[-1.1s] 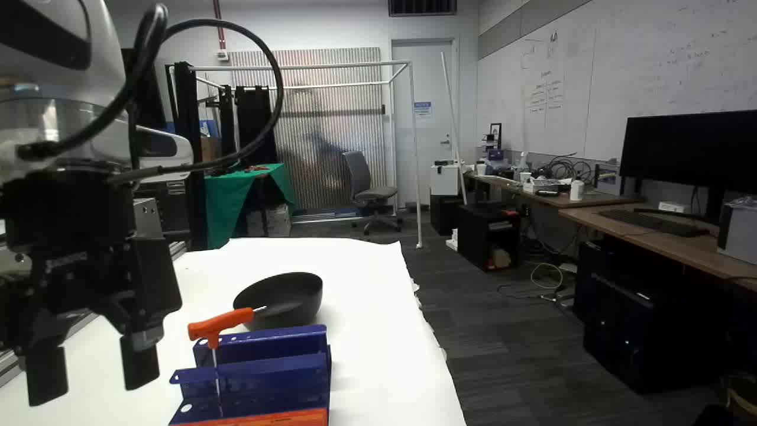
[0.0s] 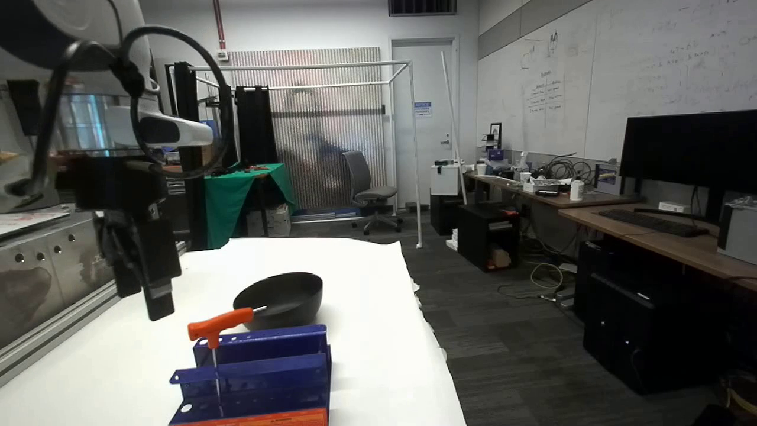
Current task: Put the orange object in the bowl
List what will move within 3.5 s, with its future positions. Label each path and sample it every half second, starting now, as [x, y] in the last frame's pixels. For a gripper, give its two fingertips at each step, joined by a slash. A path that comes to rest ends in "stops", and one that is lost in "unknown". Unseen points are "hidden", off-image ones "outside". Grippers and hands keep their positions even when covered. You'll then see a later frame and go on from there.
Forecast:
orange T-handle hex key: [219, 330] [219, 330] [219, 330] [222, 319] [222, 278] [221, 222] [235, 235] [250, 271]
gripper: [161, 315]/[130, 296] [221, 319]/[203, 295] [234, 338]/[224, 323] [235, 336]/[232, 330] [227, 275]/[225, 270] [227, 216]/[225, 209] [247, 235]/[243, 227] [255, 278]/[251, 271]

